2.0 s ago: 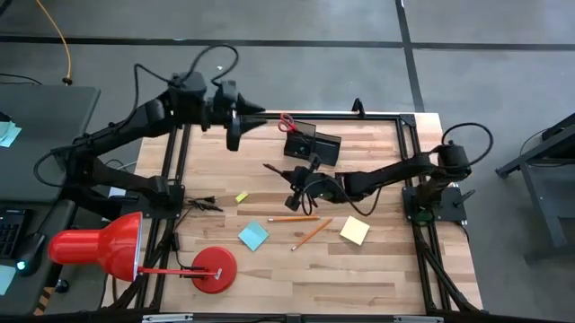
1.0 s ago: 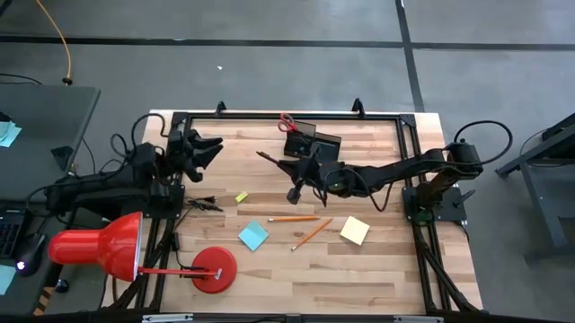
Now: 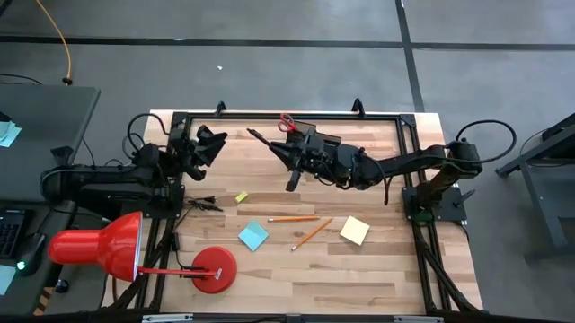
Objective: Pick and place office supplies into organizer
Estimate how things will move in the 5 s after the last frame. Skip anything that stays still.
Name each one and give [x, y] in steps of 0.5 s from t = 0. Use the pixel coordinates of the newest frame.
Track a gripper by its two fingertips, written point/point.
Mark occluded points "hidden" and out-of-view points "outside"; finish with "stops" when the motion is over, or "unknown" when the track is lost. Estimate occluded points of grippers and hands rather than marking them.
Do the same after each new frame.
black pen: [264, 141] [263, 139] [264, 138] [264, 139] [266, 138] [279, 123] [292, 108] [298, 110] [299, 118] [299, 127] [300, 132]
robot's left gripper: [228, 135]/[226, 141] [250, 135]/[249, 142] [262, 133]/[260, 140] [266, 138]/[266, 139] [259, 129]/[258, 130] [258, 112]/[258, 113] [291, 105]/[291, 105] [303, 109]/[304, 109] [301, 111]/[302, 113] [304, 117]/[306, 120] [312, 134]/[312, 136]
robot's right gripper: [271, 145]/[272, 144] [271, 144]/[271, 143] [271, 144]/[271, 144] [270, 146]/[270, 145] [273, 163]/[276, 156] [287, 194]/[292, 186] [306, 206]/[311, 199] [322, 209]/[328, 202] [323, 207]/[329, 200] [324, 203]/[330, 197] [322, 202]/[330, 195]

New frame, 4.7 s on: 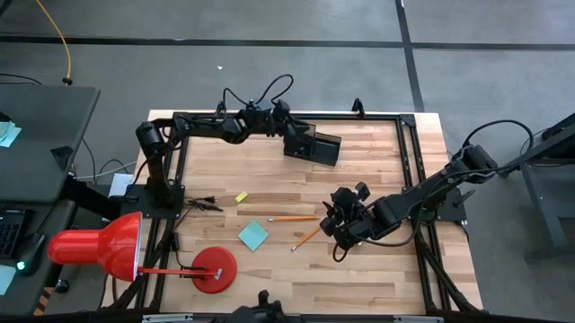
robot's left gripper: [309, 126]/[310, 129] [310, 143]/[311, 144] [289, 158]/[290, 158] [254, 177]/[254, 178] [238, 184]/[238, 184] [232, 191]/[232, 191] [230, 190]/[233, 194] [234, 189]/[239, 196] [239, 193]/[244, 200] [239, 194]/[244, 202] [243, 197]/[243, 198]
robot's right gripper: [324, 201]/[330, 194] [322, 202]/[330, 195] [323, 200]/[331, 193] [324, 202]/[332, 195] [324, 205]/[332, 197] [325, 206]/[331, 200] [325, 206]/[331, 200] [326, 209]/[332, 203] [328, 215]/[333, 208] stops

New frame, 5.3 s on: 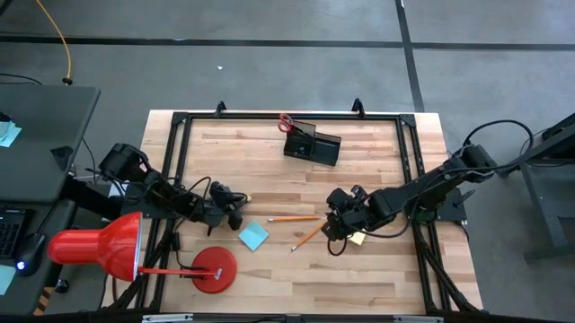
yellow eraser: [245, 200] [248, 204] [248, 204] [248, 203] [248, 203] [249, 203] [248, 202] [246, 200] [254, 205] [273, 189] [287, 157]
robot's left gripper: [246, 200]/[247, 202] [249, 200]/[249, 200] [248, 197]/[250, 200] [242, 203]/[245, 209] [244, 206]/[247, 212] [248, 203]/[252, 210] [246, 199]/[250, 205] [246, 198]/[251, 205] [255, 207]/[255, 207] [276, 193]/[276, 194] [288, 159]/[288, 160]
robot's right gripper: [327, 213]/[332, 206] [327, 214]/[332, 207] [328, 219]/[333, 212] [330, 225]/[334, 217] [331, 228]/[334, 220] [330, 227]/[333, 219] [329, 228]/[332, 220] [328, 227]/[330, 219] [323, 219]/[326, 211] [305, 204]/[308, 197] [327, 195]/[327, 190]

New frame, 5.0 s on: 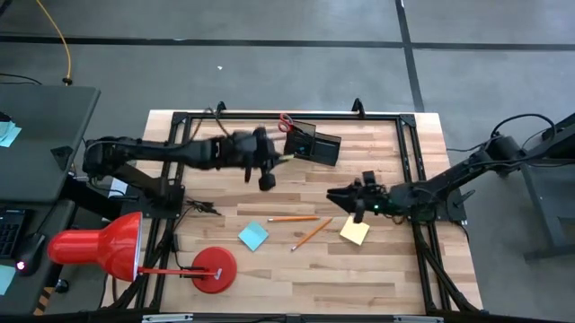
robot's left gripper: [288, 159]/[288, 160] [284, 149]/[284, 149] [291, 156]/[291, 156] [295, 146]/[295, 146] [295, 145]/[296, 147] [294, 144]/[296, 149] [313, 151]/[315, 156] [313, 179]/[315, 185] [324, 206]/[326, 210] [314, 200]/[314, 202] [304, 200]/[304, 200]
robot's right gripper: [327, 195]/[327, 190] [344, 184]/[343, 181] [343, 183]/[342, 180] [342, 185]/[341, 182] [341, 186]/[341, 184] [341, 186]/[341, 183] [341, 185]/[341, 182] [337, 210]/[336, 205] [341, 227]/[338, 221] [333, 216]/[331, 209] [321, 219]/[319, 212]

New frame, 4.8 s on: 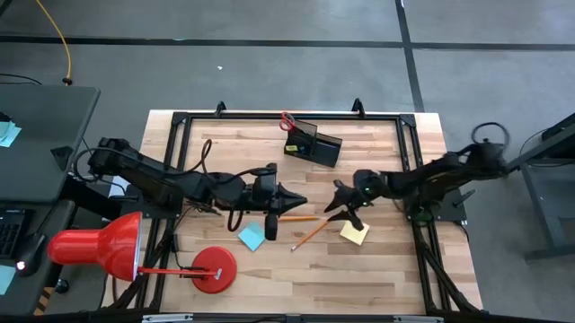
robot's left gripper: [308, 200]/[308, 200] [300, 197]/[300, 197] [297, 199]/[297, 199] [296, 193]/[296, 193] stops
robot's right gripper: [327, 220]/[324, 212] [313, 204]/[313, 196] [309, 208]/[307, 200] [316, 238]/[312, 233] [315, 239]/[311, 234] [316, 237]/[312, 232] [312, 237]/[309, 233] [307, 234]/[307, 233] [306, 234]/[306, 234] [316, 237]/[312, 230] [325, 231]/[322, 223]

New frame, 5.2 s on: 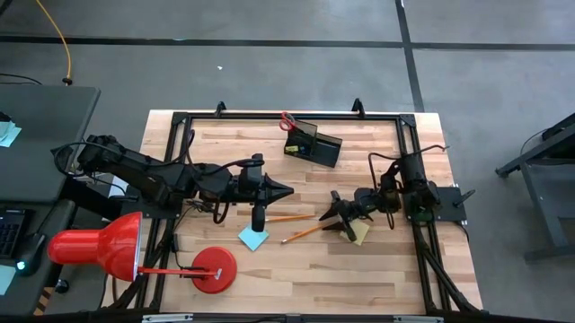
orange pencil: [305, 232] [305, 238] [306, 231] [308, 224] [308, 223] [308, 223] [308, 223] [307, 220] [305, 203] [314, 179] [330, 157]
robot's left gripper: [294, 191]/[294, 191] [294, 191]/[294, 192] [294, 191]/[294, 191] [294, 191]/[294, 191] [293, 192]/[293, 192] [293, 190]/[293, 191] [292, 190]/[292, 191] [292, 190]/[293, 191] [292, 179]/[292, 179] [286, 152]/[287, 154] [287, 150]/[291, 168]
robot's right gripper: [325, 232]/[323, 224] [322, 238]/[320, 234] [320, 230]/[320, 230] [321, 218]/[321, 218] [323, 223]/[321, 217] [317, 224]/[315, 218] [316, 227]/[315, 223] [311, 221]/[311, 220] [308, 206]/[308, 206] [316, 180]/[316, 180] [337, 162]/[337, 162]

